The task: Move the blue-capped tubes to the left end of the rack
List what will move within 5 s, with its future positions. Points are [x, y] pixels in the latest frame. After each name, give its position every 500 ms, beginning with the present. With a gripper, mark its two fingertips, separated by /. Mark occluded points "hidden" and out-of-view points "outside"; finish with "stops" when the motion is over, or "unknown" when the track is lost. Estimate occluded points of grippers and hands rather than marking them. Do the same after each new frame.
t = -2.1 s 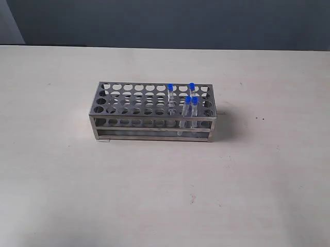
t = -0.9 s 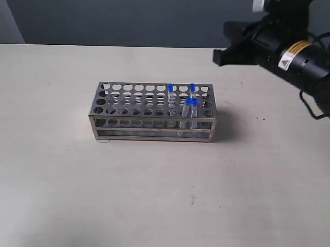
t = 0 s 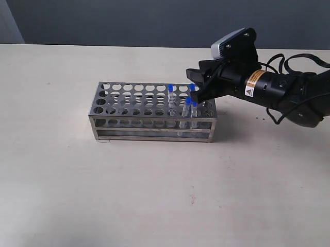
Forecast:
blue-capped clear tube: [193, 101] [193, 101] [193, 101] [193, 101] [194, 95] [184, 65] [131, 36] [101, 64] [105, 75] [106, 93] [106, 93]
robot's right gripper: [188, 70]/[201, 62] [184, 80]/[197, 72] [182, 77]/[194, 68] [185, 91]/[196, 82] [189, 87]/[193, 84] [191, 50]/[197, 46] [116, 21]/[121, 16] [93, 50]/[98, 46] [97, 59]/[102, 56] [97, 72]/[107, 64] [118, 23]/[130, 17]

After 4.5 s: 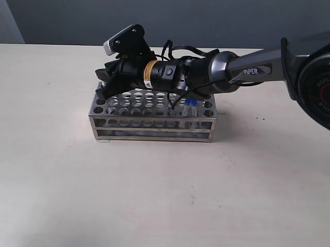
blue-capped clear tube: [171, 102] [171, 102] [171, 102] [171, 102] [171, 102] [171, 102] [160, 98] [133, 89] [105, 80] [94, 76] [98, 77]
robot's right gripper: [97, 72]/[107, 64] [118, 23]/[130, 17] [167, 57]/[180, 49] [163, 81]/[178, 70] [161, 81]/[175, 70] [161, 93]/[175, 83] [165, 88]/[170, 84] [143, 50]/[149, 46] [82, 62]/[88, 57] [82, 64]/[87, 59] [90, 64]/[96, 59]

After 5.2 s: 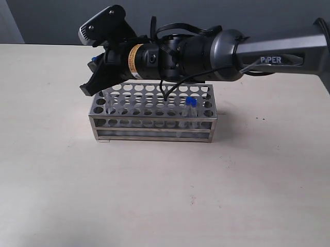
blue-capped clear tube: [101, 78] [103, 85] [105, 92] [107, 99] stops
blue-capped clear tube: [194, 116] [194, 116] [194, 116] [194, 116] [194, 116] [194, 116] [194, 116] [195, 116] [196, 110] [198, 94] [189, 55]
robot's right gripper: [90, 64]/[96, 59] [93, 71]/[98, 67] [95, 84]/[105, 77] [111, 42]/[125, 32] [187, 80]/[201, 70] [188, 110]/[201, 100] [188, 105]/[201, 96] [189, 110]/[202, 102] [194, 100]/[201, 95] [196, 80]/[202, 76] [192, 19]/[200, 14]

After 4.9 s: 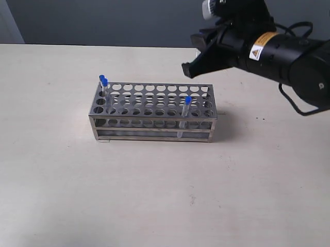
blue-capped clear tube: [200, 54] [147, 59] [102, 67] [97, 82] [97, 94] [101, 107] [102, 111] stops
robot's right gripper: [195, 33]/[202, 29] [139, 37]/[146, 32] [89, 49]/[96, 44] [83, 60]/[89, 55] [85, 74]/[91, 69] [86, 88]/[97, 80] [99, 40]/[112, 31] [178, 82]/[191, 75] [179, 95]/[191, 89] [177, 99]/[197, 89] [177, 102]/[196, 93]

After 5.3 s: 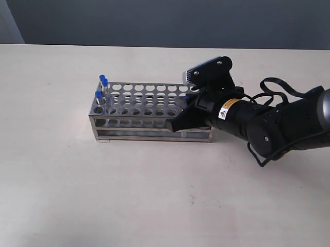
blue-capped clear tube: [186, 116] [168, 88] [125, 61] [94, 84] [96, 96] [99, 109] [99, 114] stops
robot's right gripper: [182, 98]/[189, 95] [181, 59]/[188, 56] [110, 46]/[118, 41] [80, 64]/[87, 59] [85, 82]/[91, 78] [86, 93]/[95, 86] [95, 73]/[98, 70] outside outside outside outside

